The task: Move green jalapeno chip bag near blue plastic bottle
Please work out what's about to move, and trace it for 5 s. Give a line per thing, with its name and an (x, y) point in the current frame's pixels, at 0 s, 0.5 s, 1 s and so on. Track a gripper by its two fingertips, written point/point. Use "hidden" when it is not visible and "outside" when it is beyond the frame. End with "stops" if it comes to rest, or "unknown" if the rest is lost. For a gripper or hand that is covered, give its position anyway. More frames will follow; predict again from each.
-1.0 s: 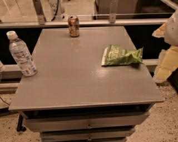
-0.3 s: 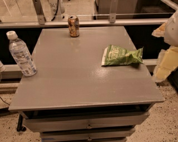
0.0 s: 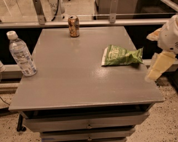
green jalapeno chip bag: (122, 56) (122, 56) (122, 56) (122, 56) (122, 56) (117, 54) (107, 53) (85, 54) (64, 59) (55, 63) (51, 66)
robot gripper with yellow fingers: (147, 80)/(147, 37) (133, 75)/(137, 39) (123, 71)/(130, 40) (119, 65)/(125, 45) (118, 57)/(120, 52) (114, 54)/(115, 50) (103, 50)/(104, 47) (81, 51)/(82, 47) (60, 55)/(61, 52) (51, 61)/(51, 57) (47, 65)/(47, 61)

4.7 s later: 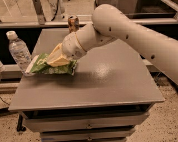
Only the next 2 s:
green jalapeno chip bag: (52, 65) (50, 67) (50, 69) (50, 71) (51, 73)
robot gripper with yellow fingers: (48, 63)/(48, 59) (46, 66)/(47, 62) (55, 69)/(55, 57) (68, 72)/(66, 49) (82, 75)/(78, 40)

